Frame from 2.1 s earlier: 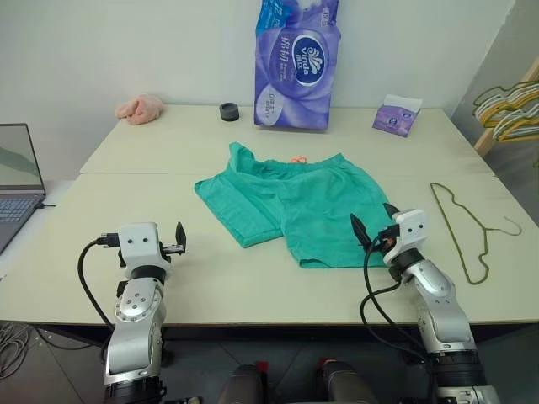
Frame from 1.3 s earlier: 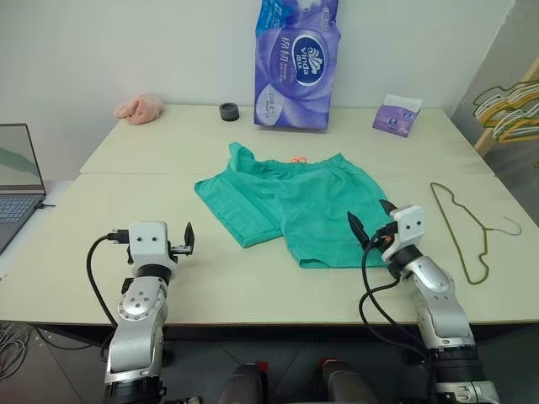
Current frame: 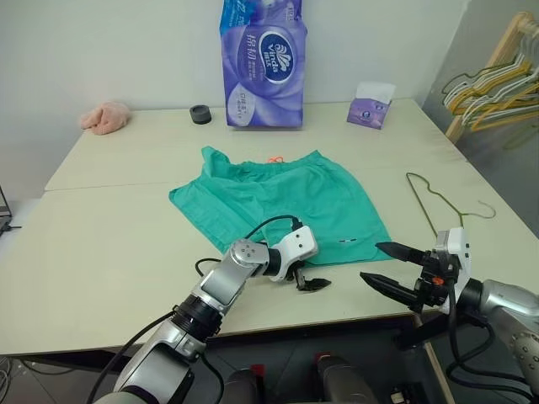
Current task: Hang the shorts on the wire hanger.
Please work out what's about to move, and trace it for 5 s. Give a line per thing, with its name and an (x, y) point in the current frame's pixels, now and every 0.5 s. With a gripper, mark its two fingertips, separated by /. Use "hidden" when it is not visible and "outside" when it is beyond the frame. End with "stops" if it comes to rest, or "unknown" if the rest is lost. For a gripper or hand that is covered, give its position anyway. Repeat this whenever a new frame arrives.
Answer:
green shorts: (280, 207) (279, 208) (253, 211) (227, 214) (219, 211) (216, 206) (216, 209) (216, 213) (217, 215) (228, 217) (241, 223)
olive green wire hanger: (447, 219) (445, 218) (447, 219) (453, 221) (447, 218) (447, 218) (445, 217) (442, 216) (440, 215) stops
left gripper: (332, 282)/(311, 251) (316, 264)/(312, 259) (256, 255)/(254, 252) (198, 248)/(195, 245) (180, 234)/(178, 231) (187, 233)/(184, 230) (219, 244)/(211, 234) (253, 260)/(237, 243) (278, 276)/(257, 252) (278, 281)/(266, 263) (267, 286)/(263, 276)
right gripper: (360, 274)/(375, 244) (367, 279)/(382, 247) (351, 261)/(362, 228) (332, 240)/(339, 205) (295, 232)/(294, 196) (286, 192)/(285, 189) (285, 189)/(283, 186) (283, 185)/(281, 182) (284, 183)/(282, 180) (306, 189)/(304, 186) (327, 206)/(325, 204)

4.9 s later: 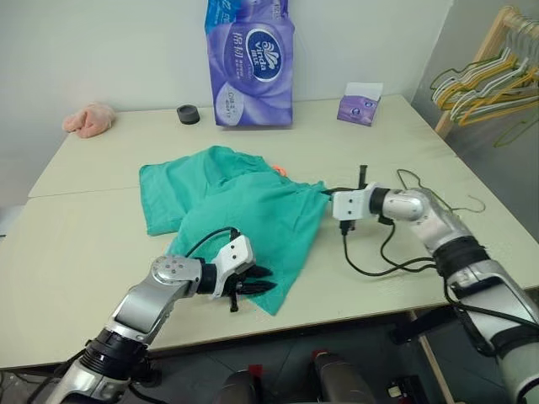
green shorts: (236, 219) (261, 237) (254, 237) (254, 237) (249, 235) (249, 232) (246, 227) (245, 218) (251, 214) (262, 234) (261, 256)
left gripper: (278, 284)/(273, 273) (223, 294)/(221, 290) (216, 262)/(215, 258) (277, 316)/(269, 285) (286, 306)/(275, 273) (255, 293)/(248, 275) (238, 277)/(232, 270) (230, 259)/(225, 252) (226, 260)/(221, 253) (228, 297)/(225, 284) (225, 329)/(224, 306)
right gripper: (323, 194)/(322, 191) (340, 257)/(339, 253) (318, 252)/(317, 248) (318, 252)/(316, 249) (310, 244)/(308, 237) (307, 247)/(307, 239) (307, 264)/(306, 248) (315, 260)/(313, 230) (323, 236)/(321, 220) (341, 254)/(336, 245) (349, 289)/(340, 271)

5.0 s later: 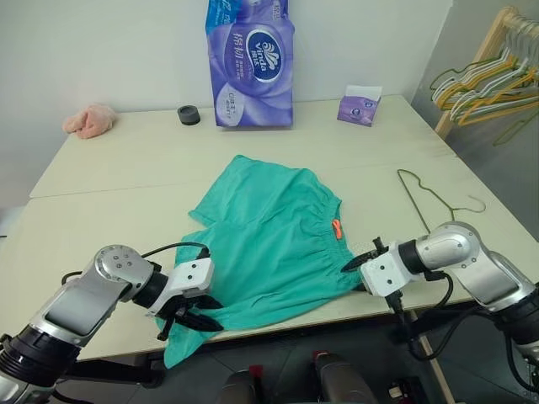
green shorts: (261, 256) (259, 259) (258, 263) stops
olive green wire hanger: (437, 215) (436, 214) (436, 214) (425, 211) (389, 203) (353, 195) (320, 191) (304, 192) (297, 195) (299, 208) (301, 221)
left gripper: (225, 329)/(224, 306) (255, 296)/(253, 267) (286, 262)/(282, 227) (300, 240)/(296, 201) (280, 225)/(272, 193) (260, 211)/(248, 186) (249, 215)/(237, 195) (250, 227)/(244, 216) (251, 235)/(249, 231) (251, 239)/(249, 235) (251, 243)/(249, 239)
right gripper: (349, 289)/(340, 271) (384, 270)/(376, 254) (419, 251)/(411, 236) (429, 228)/(425, 222) (401, 212)/(397, 207) (372, 196)/(370, 192) (343, 183)/(342, 179) (328, 184)/(327, 179) (320, 191)/(321, 183) (332, 219)/(332, 202) (345, 246)/(344, 221)

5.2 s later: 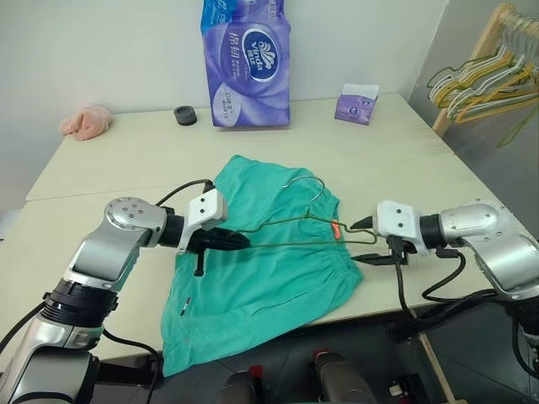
green shorts: (258, 265) (259, 264) (259, 264) (259, 264) (258, 264) (258, 264) (258, 264) (258, 264) (254, 261) (251, 257) (247, 258)
olive green wire hanger: (302, 226) (304, 230) (310, 231) (342, 223) (380, 239) (399, 250) (385, 249) (359, 232) (341, 212) (324, 195) (312, 196)
left gripper: (251, 245)/(249, 241) (253, 248)/(251, 242) (255, 247)/(252, 234) (243, 213)/(232, 194) (247, 223)/(235, 197) (250, 230)/(238, 199) (250, 232)/(238, 200) (249, 228)/(236, 198) (245, 198)/(227, 171) (243, 175)/(223, 147) (250, 182)/(240, 146)
right gripper: (349, 258)/(349, 228) (344, 257)/(344, 243) (347, 258)/(348, 254) (371, 268)/(371, 263) (395, 289)/(396, 286) (407, 306)/(408, 302) (394, 308)/(395, 304) (362, 284)/(364, 280) (351, 261)/(353, 258) (341, 243)/(343, 239) (337, 241)/(339, 237)

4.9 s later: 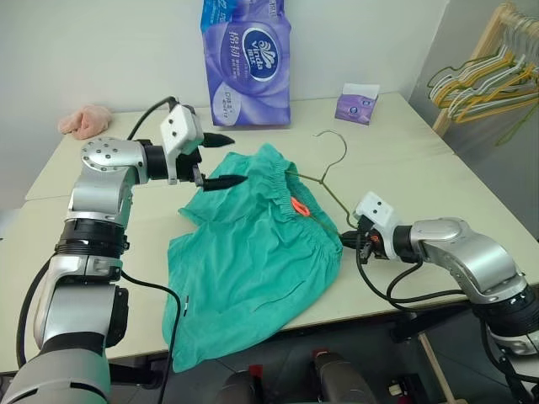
green shorts: (248, 257) (243, 264) (240, 271) (239, 269) (238, 268) (237, 269) (235, 270) (234, 270) (235, 269) (238, 266) (244, 263)
olive green wire hanger: (315, 194) (300, 208) (289, 216) (287, 218) (287, 219) (287, 221) (283, 224) (283, 221) (288, 210) (291, 197) (287, 190)
left gripper: (248, 178)/(236, 141) (256, 202)/(256, 164) (248, 220)/(251, 185) (246, 220)/(248, 200) (249, 220)/(246, 215) (247, 221)/(243, 216) (243, 221)/(240, 216) (243, 221)/(241, 216) (246, 214)/(244, 210) (247, 208)/(244, 204) (244, 205)/(242, 201)
right gripper: (338, 240)/(339, 236) (335, 245)/(336, 241) (330, 239)/(331, 235) (333, 243)/(333, 229) (340, 249)/(338, 223) (348, 259)/(352, 230) (332, 271)/(345, 247) (349, 272)/(366, 249) (322, 274)/(342, 254) (315, 261)/(334, 248) (322, 254)/(341, 240)

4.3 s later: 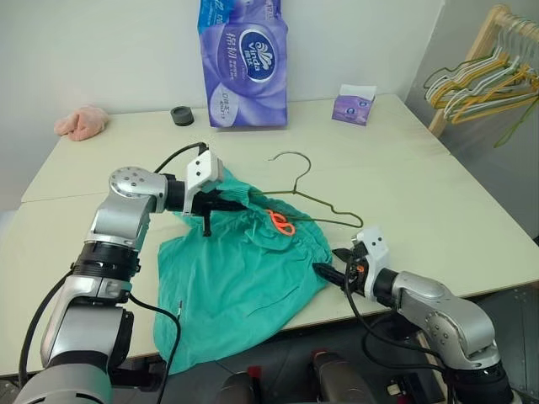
green shorts: (236, 268) (241, 264) (247, 261) (250, 259) (251, 259) (260, 260) (266, 259) (267, 260) (267, 265) stops
olive green wire hanger: (292, 199) (288, 192) (284, 185) (282, 181) (284, 181) (274, 184) (272, 179) (283, 180) (274, 195) (269, 204) (279, 205)
left gripper: (248, 209)/(245, 205) (245, 206)/(243, 202) (243, 204)/(241, 200) (242, 202)/(239, 199) (243, 202)/(240, 199) (235, 207)/(232, 203) (232, 204)/(229, 201) (238, 207)/(236, 203) (232, 222)/(230, 218) (227, 227)/(225, 224) (234, 227)/(232, 224)
right gripper: (312, 264)/(331, 251) (319, 257)/(338, 243) (327, 249)/(345, 236) (327, 241)/(345, 229) (321, 240)/(337, 231) (332, 233)/(341, 227) (340, 229)/(344, 226) (342, 231)/(346, 228) (344, 232)/(347, 229) (345, 236)/(349, 233) (339, 237)/(343, 234)

